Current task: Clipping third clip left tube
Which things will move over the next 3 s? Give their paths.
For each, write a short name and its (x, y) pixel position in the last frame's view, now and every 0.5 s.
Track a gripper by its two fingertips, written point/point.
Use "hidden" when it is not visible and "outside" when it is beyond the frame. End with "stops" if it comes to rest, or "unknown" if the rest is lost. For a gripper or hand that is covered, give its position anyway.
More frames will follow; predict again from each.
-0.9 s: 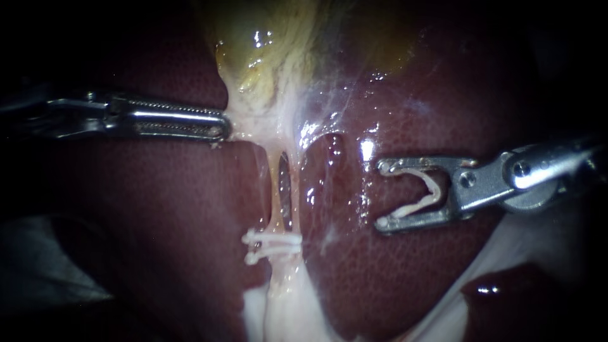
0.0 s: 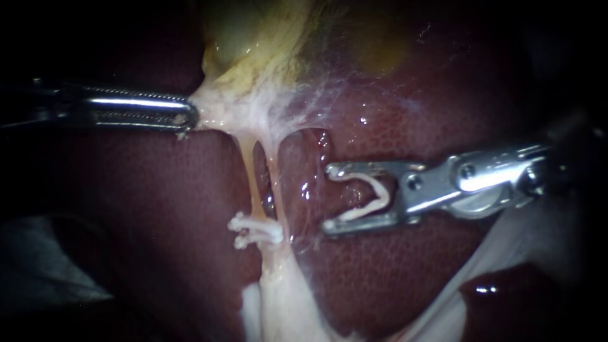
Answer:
white surgical clip: (361, 199) (326, 197) (291, 195) (256, 193) (256, 185) (256, 177) (257, 170)
right gripper: (327, 171)/(323, 227) (292, 171)/(289, 223) (257, 172)/(255, 219) (221, 172)/(221, 216) (221, 169)/(221, 202) (220, 166)/(221, 188) (219, 163)/(221, 177)

